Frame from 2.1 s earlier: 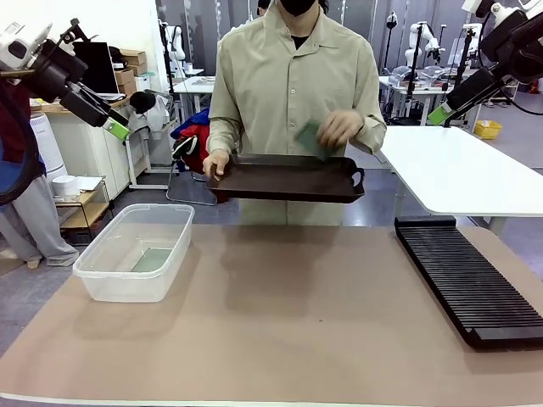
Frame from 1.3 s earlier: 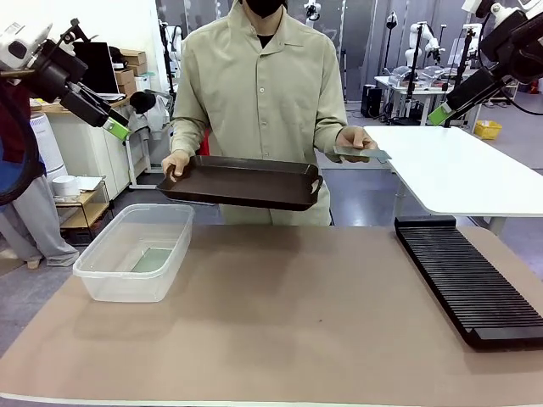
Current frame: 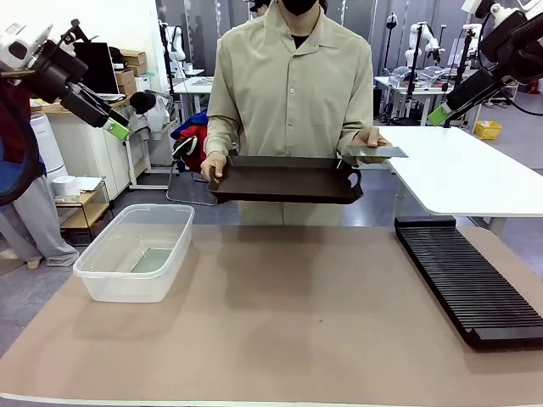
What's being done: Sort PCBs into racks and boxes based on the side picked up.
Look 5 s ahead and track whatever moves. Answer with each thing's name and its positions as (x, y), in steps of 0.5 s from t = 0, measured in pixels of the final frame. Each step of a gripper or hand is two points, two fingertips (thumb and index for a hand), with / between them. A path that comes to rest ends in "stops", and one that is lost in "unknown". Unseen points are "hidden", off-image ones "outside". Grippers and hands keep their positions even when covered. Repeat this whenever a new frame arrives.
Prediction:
green circuit board: (378, 152) (378, 154) (379, 154) (381, 153) (382, 154) (383, 155) (382, 155) (382, 155) (383, 156) (386, 157) (389, 154)
robot's right gripper: (451, 116)/(432, 121) (452, 124)/(429, 116) (445, 126)/(427, 100) (431, 144)/(420, 110) (430, 147)/(420, 113) (423, 154)/(415, 118) (423, 161)/(416, 124) (416, 167)/(410, 130) (407, 166)/(404, 128) (398, 155)/(398, 150) (396, 155)/(397, 147)

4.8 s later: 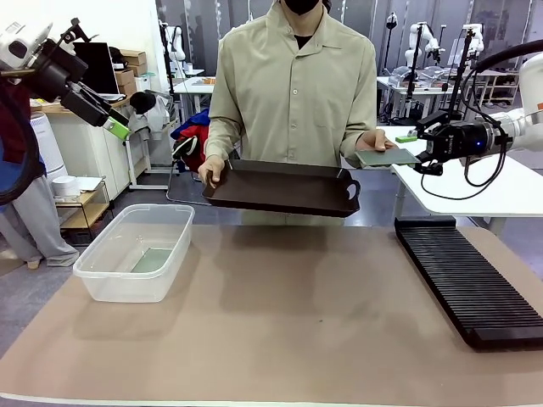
green circuit board: (388, 158) (391, 151) (392, 152) (392, 152) (392, 151) (392, 151) (393, 149) (413, 140) (452, 130) (482, 125) (486, 125)
dark brown tray: (283, 188) (282, 189) (283, 187) (283, 187) (280, 187) (274, 185) (276, 180) (292, 180) (299, 182) stops
hand on the left: (216, 181)/(205, 185) (216, 182)/(205, 185) (217, 180)/(206, 183) (217, 180)/(207, 183) (213, 181)/(202, 183) (207, 182)/(195, 183) (209, 179)/(197, 181) (226, 176)/(214, 179) (234, 178)/(222, 181) stops
hand on the right: (380, 150)/(392, 156) (381, 147)/(392, 157) (382, 145)/(393, 156) (382, 145)/(393, 157) (368, 154)/(379, 169) (343, 166)/(355, 184) (339, 164)/(351, 178) (351, 170)/(364, 180) (359, 173)/(372, 182) stops
robot's right gripper: (397, 157)/(397, 146) (397, 151)/(397, 149) (398, 150)/(398, 149) (398, 150)/(398, 149) (398, 150)/(398, 150) (398, 151)/(398, 150) (398, 151)/(398, 150) (421, 140)/(421, 139) (461, 129)/(461, 129) (499, 127)/(500, 127) (496, 128)/(496, 128)

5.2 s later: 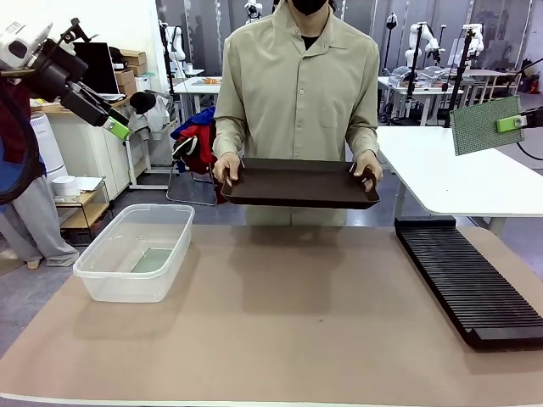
green circuit board: (487, 125) (492, 138) (495, 156) (497, 181) (497, 196) (496, 200) (491, 205) (480, 217) (471, 227) (462, 234) (455, 238)
robot's right gripper: (496, 128)/(496, 128) (499, 136)/(500, 136) (504, 157)/(504, 158) (505, 184)/(506, 185) (504, 200)/(505, 201) (505, 199)/(506, 200) (498, 206)/(498, 207) (487, 217)/(488, 218) (476, 228)/(477, 228) (468, 234)/(468, 235) (461, 239)/(461, 240)

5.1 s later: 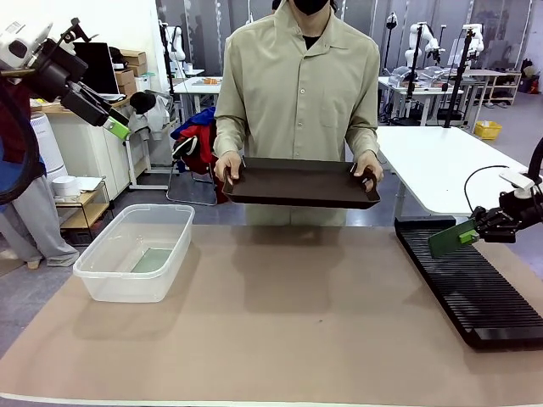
robot's right gripper: (460, 239)/(460, 239) (457, 237)/(458, 238) (457, 241)/(458, 241) (457, 242)/(458, 243) (458, 243)/(458, 244) (458, 243)/(458, 244) (458, 243)/(458, 244) (455, 240)/(463, 249) (455, 235)/(472, 252) (458, 223)/(477, 241) (462, 215)/(481, 234)

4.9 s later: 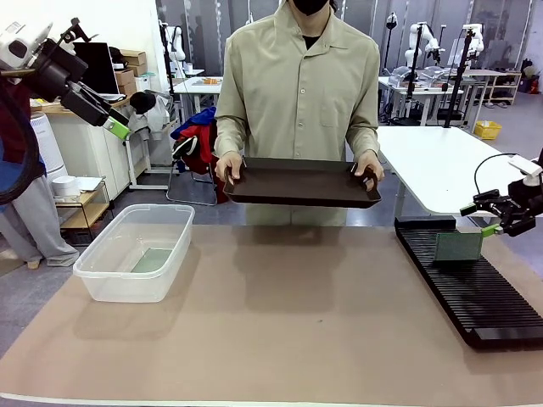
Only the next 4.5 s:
robot's right gripper: (462, 215)/(481, 233) (462, 218)/(481, 236) (463, 210)/(482, 229) (462, 181)/(477, 201) (482, 150)/(482, 169) (494, 152)/(496, 171) (497, 149)/(501, 167) (511, 134)/(512, 152) (519, 121)/(517, 138) (520, 120)/(517, 137)

